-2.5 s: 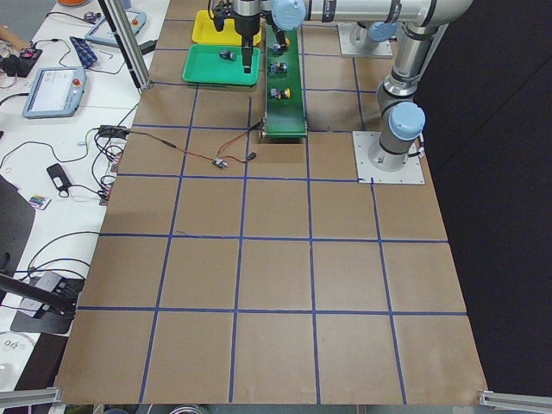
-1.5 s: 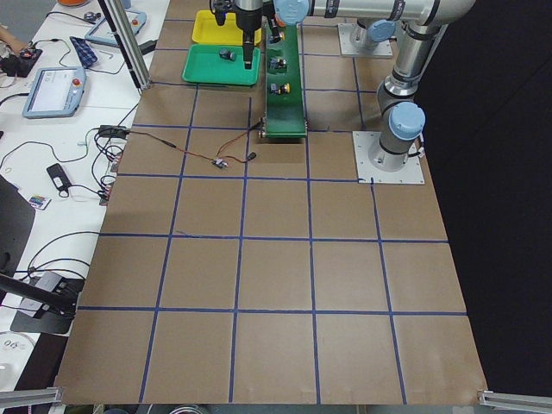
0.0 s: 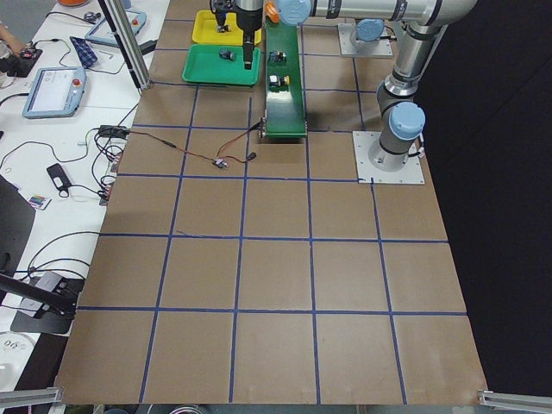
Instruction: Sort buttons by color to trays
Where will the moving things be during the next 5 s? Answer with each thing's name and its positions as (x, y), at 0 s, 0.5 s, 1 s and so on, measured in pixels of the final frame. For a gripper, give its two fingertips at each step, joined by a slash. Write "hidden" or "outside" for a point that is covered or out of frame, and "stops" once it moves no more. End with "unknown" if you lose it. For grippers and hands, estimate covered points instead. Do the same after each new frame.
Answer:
green push button: (278, 57) (277, 54) (277, 52) (277, 50) (277, 48) (270, 48) (250, 53) (229, 59) (226, 62) stops
yellow push button: (279, 81) (279, 78) (279, 75) (279, 73) (279, 71) (279, 68) (279, 66) (279, 64) (279, 62) (279, 60) (278, 57)
robot's right gripper: (225, 20)/(227, 10) (241, 7)/outside (261, 25)/(263, 15) (267, 45)/(271, 35) (274, 52)/(276, 42) (271, 47)/(272, 43) (242, 41)/(243, 37) (226, 49)/(229, 43) (231, 39)/(236, 29) (251, 24)/(256, 13) (258, 26)/(263, 15)

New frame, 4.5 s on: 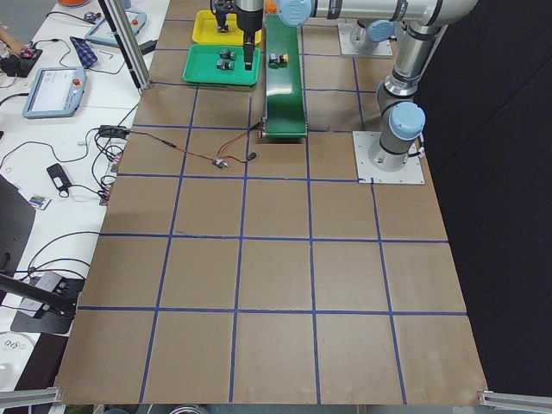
yellow push button: (279, 59) (278, 57) (278, 55) (278, 52) (278, 49) (276, 46) (255, 42) (234, 38) (225, 36) stops
robot's right gripper: (252, 24)/(257, 13) (259, 27)/(264, 16) (271, 45)/(275, 33) (278, 54)/(281, 42) (278, 55)/(281, 45) (273, 48)/(275, 42) (241, 28)/(242, 22) (226, 28)/(228, 22) (236, 13)/(240, 0) outside outside

